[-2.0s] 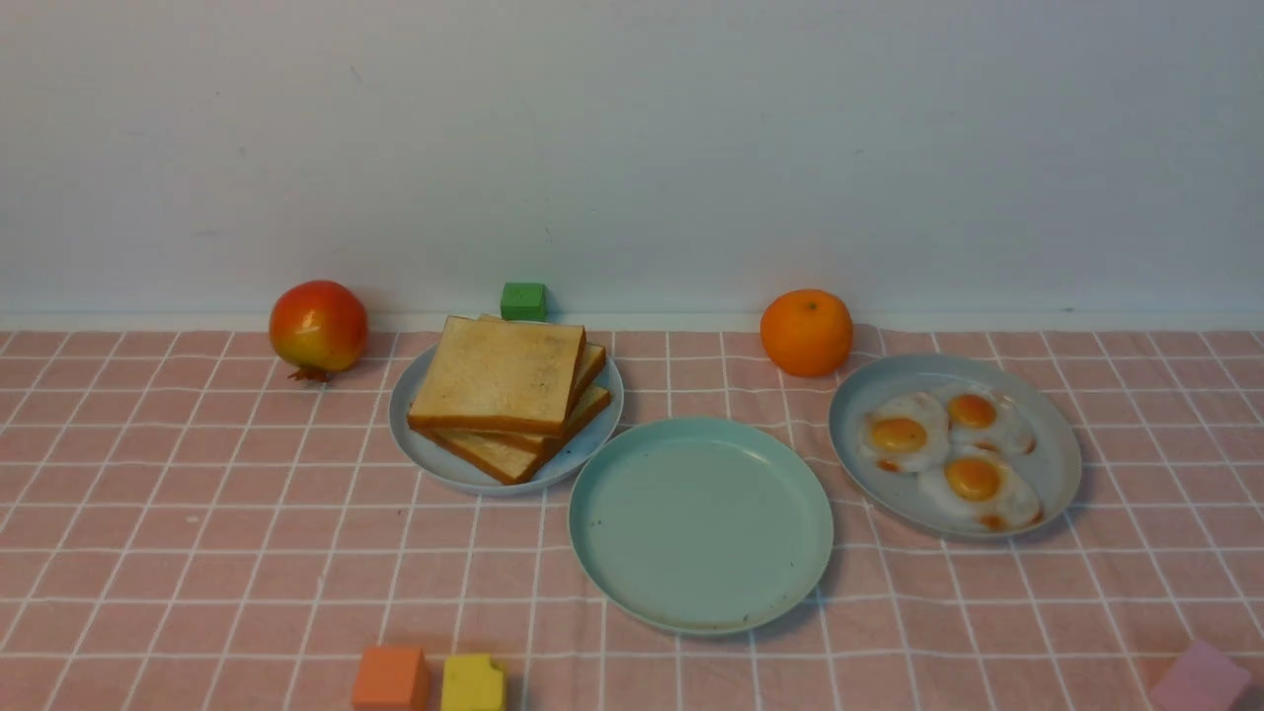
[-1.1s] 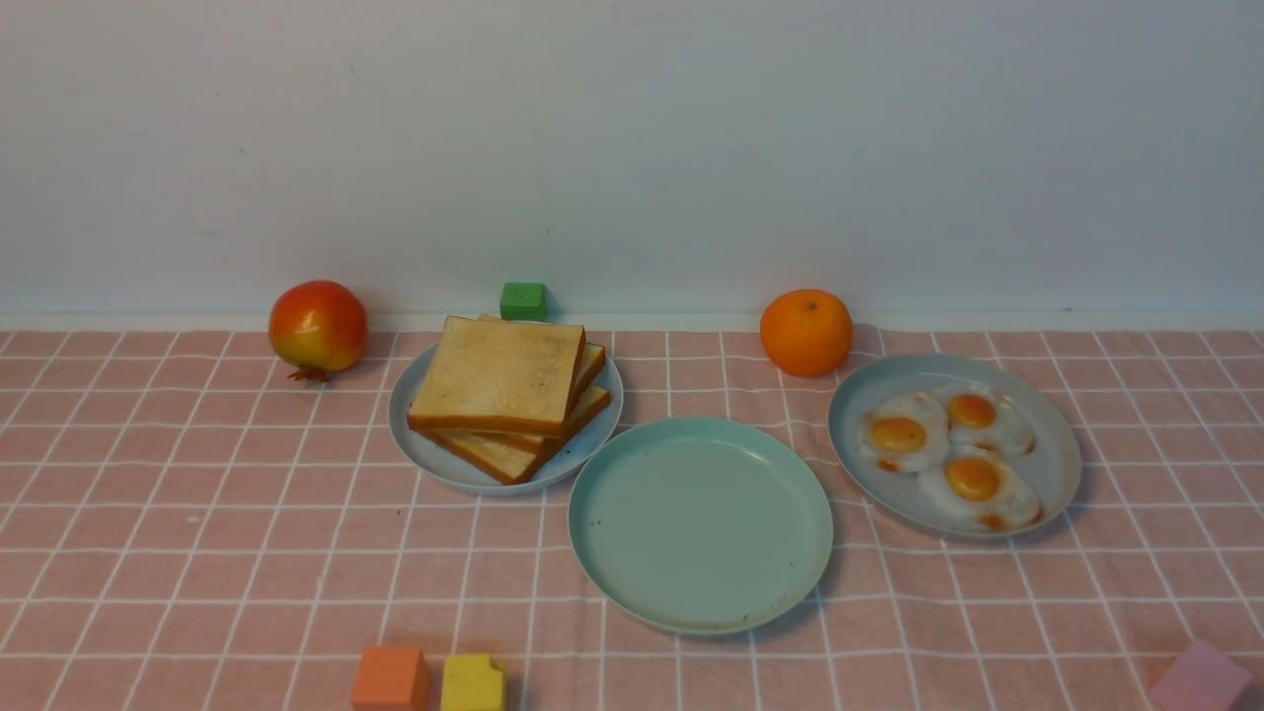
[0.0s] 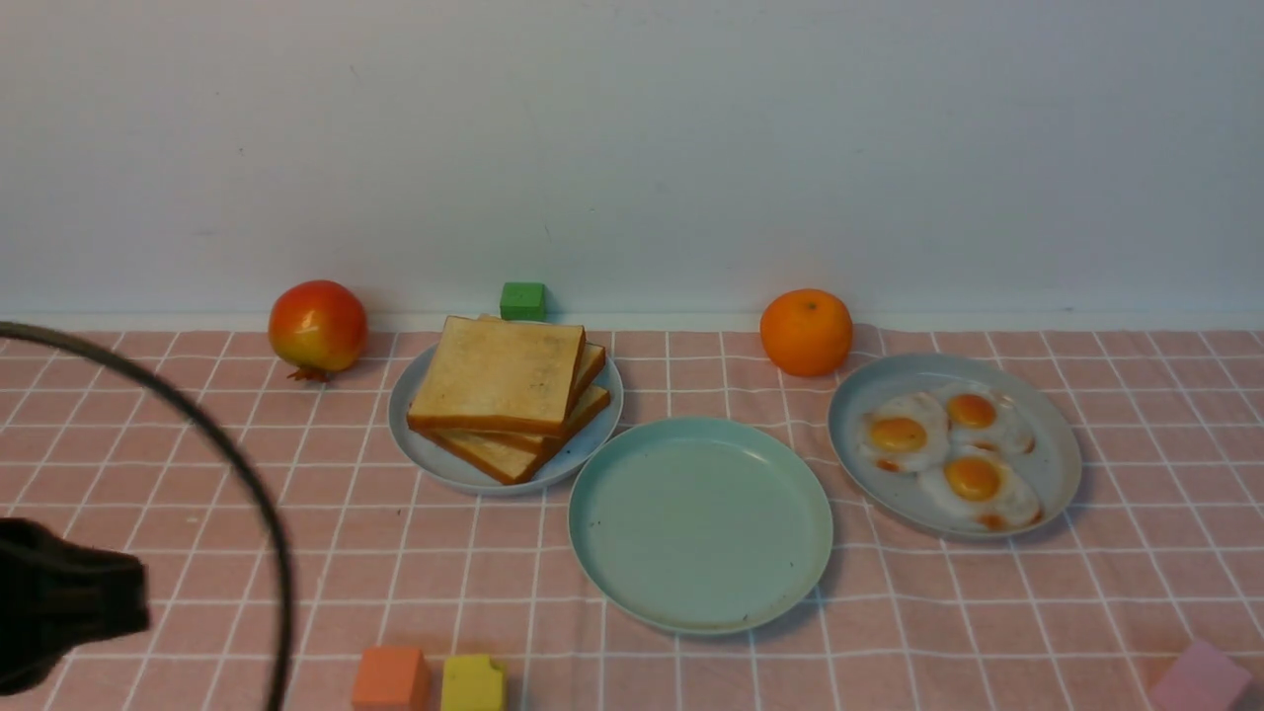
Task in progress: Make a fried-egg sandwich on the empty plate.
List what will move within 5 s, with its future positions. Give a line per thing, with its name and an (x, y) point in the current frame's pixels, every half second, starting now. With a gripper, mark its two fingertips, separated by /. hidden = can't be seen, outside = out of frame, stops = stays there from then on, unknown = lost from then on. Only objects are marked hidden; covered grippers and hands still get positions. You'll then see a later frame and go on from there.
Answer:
toast slice: (498, 375) (498, 375) (498, 375) (498, 375) (497, 379) (496, 383) (510, 377) (589, 390) (685, 511) (696, 526) (703, 527)
robot's left gripper: (101, 577)/(116, 576) (442, 555)/(451, 558) (460, 437)/(461, 438) (504, 423)/(510, 436) (512, 388)/(522, 435) (516, 395)/(523, 436) (528, 410)/(530, 418) (665, 418)/(667, 427) (734, 543)/(735, 553) (735, 529)/(739, 573) (748, 455)/(778, 515)

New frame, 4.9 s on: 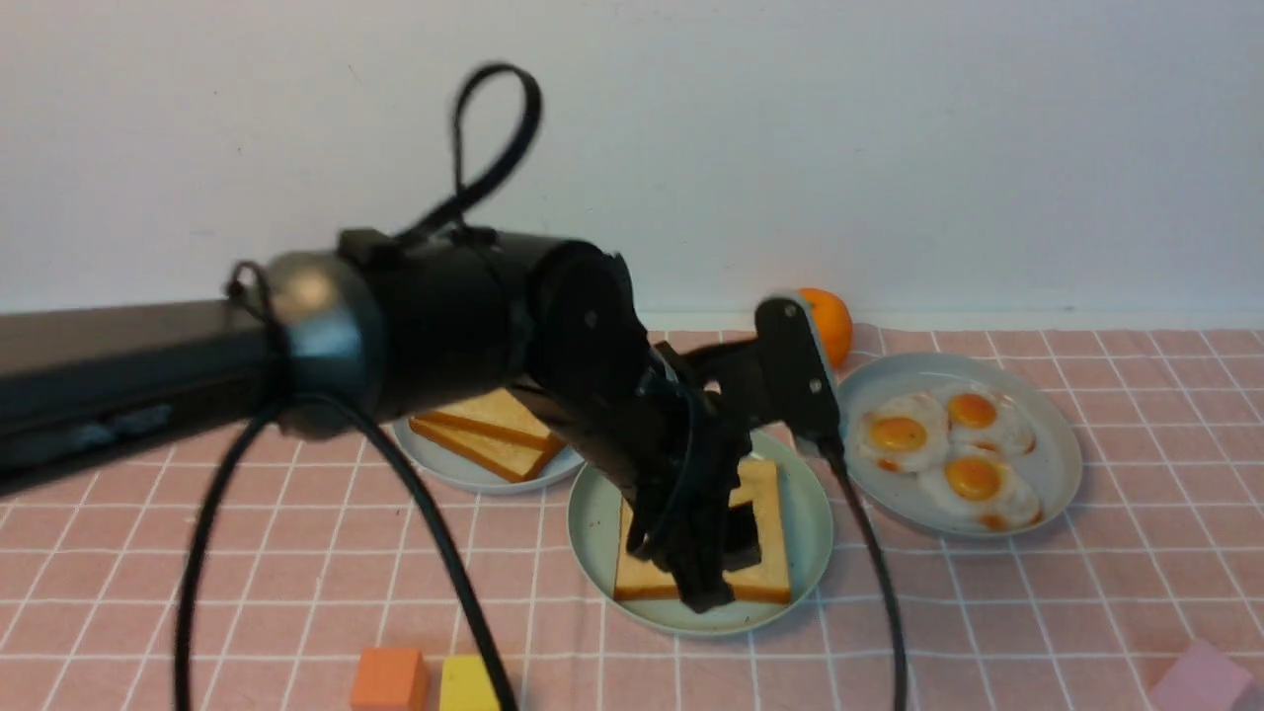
fried egg: (903, 433) (903, 433) (903, 433) hidden hidden hidden hidden hidden (685, 500) stops
robot's left gripper: (735, 492)/(752, 564) (594, 458)/(596, 460) outside outside outside outside outside outside outside (524, 447)/(526, 448) (555, 347)/(566, 350)
robot's right gripper: outside (1077, 554)/(1089, 546) (915, 474)/(938, 426) (891, 494)/(900, 435) (901, 463)/(903, 444) (800, 392)/(807, 378) (672, 493)/(677, 480) (651, 516)/(664, 482) (698, 460)/(751, 371) outside outside

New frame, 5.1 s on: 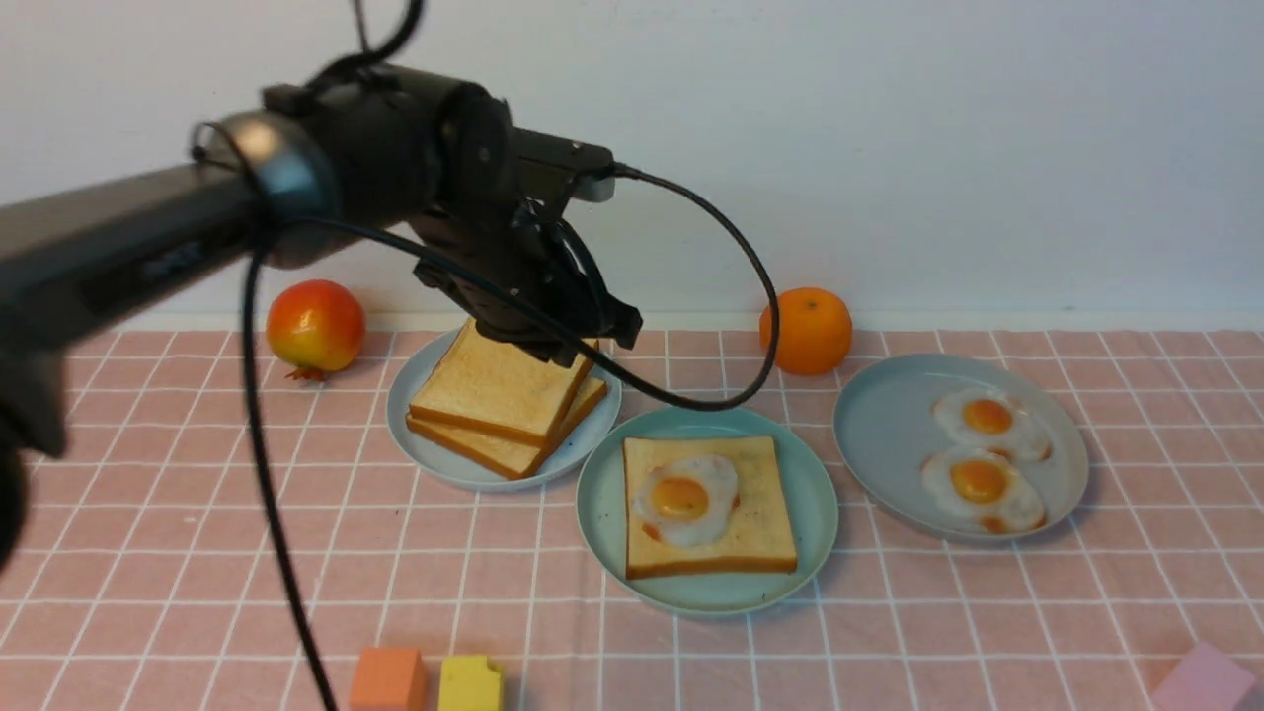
toast slice: (508, 381) (507, 381) (506, 377) (644, 361) (711, 456) (707, 496) stops
robot's left gripper: (555, 349)/(576, 356) (544, 383)/(584, 403) (558, 387)/(565, 391) (668, 384)/(673, 392) (710, 491)/(711, 500) (711, 535)/(712, 543) (711, 523)/(712, 556) (714, 451)/(723, 495) (466, 464)/(468, 466) (134, 630)/(136, 632) outside

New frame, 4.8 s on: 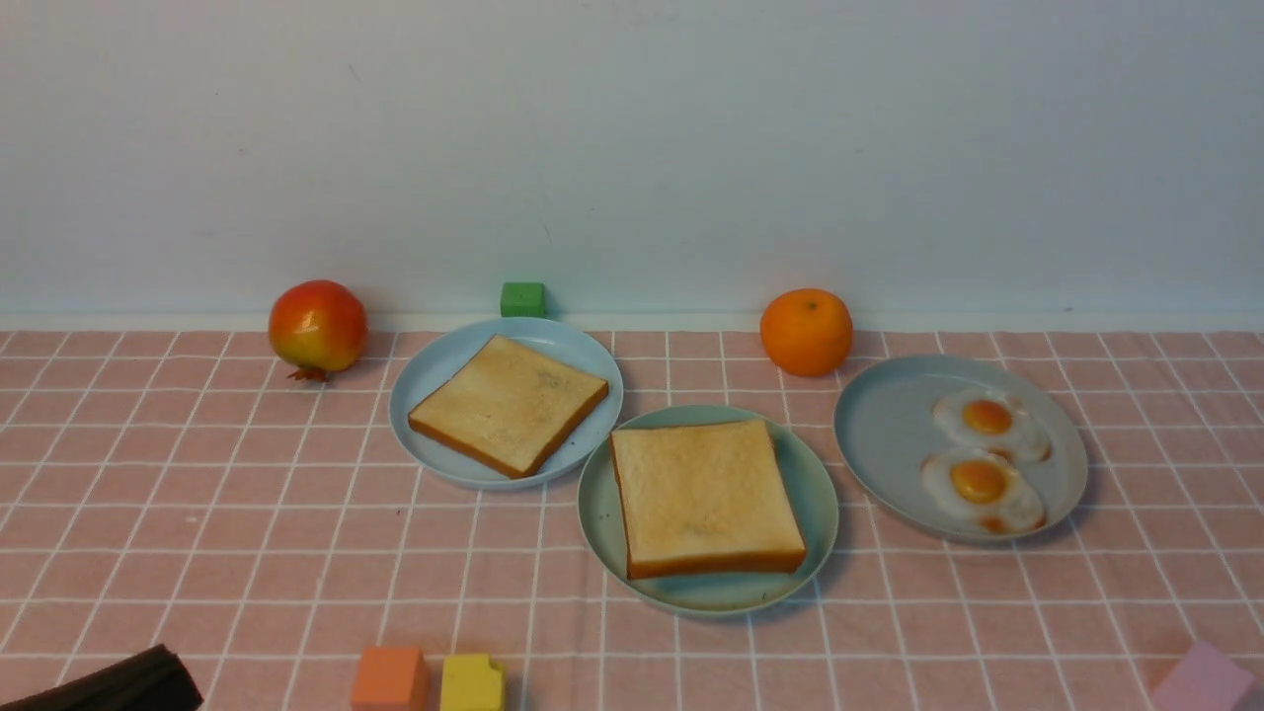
robot's left gripper: (168, 676)/(170, 679) outside outside outside outside outside (56, 606)/(58, 607) outside stops

